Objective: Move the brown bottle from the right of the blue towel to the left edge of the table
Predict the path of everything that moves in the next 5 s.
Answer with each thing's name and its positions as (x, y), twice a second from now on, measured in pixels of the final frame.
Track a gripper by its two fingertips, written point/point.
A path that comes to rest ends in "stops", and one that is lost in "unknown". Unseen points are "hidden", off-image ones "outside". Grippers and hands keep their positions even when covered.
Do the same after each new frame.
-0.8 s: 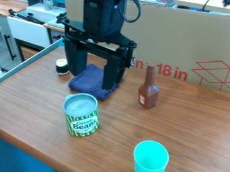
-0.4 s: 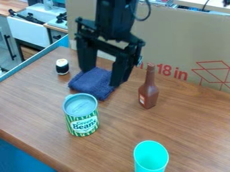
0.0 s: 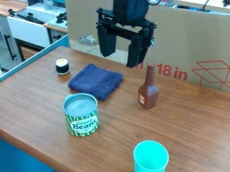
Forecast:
brown bottle: (149, 90) (149, 90) (149, 90) (149, 90) (150, 87) (115, 58) (59, 39) (30, 64) (19, 83) (12, 92) (4, 101)
black robot gripper: (107, 56)/(131, 67) (121, 62)/(142, 73) (134, 69)/(153, 79) (138, 76)/(153, 84) (141, 75)/(151, 80) (103, 47)/(113, 50) (44, 29)/(55, 31) (17, 53)/(27, 56) (9, 72)/(18, 75) (4, 80)/(10, 84) (0, 88)/(2, 92)

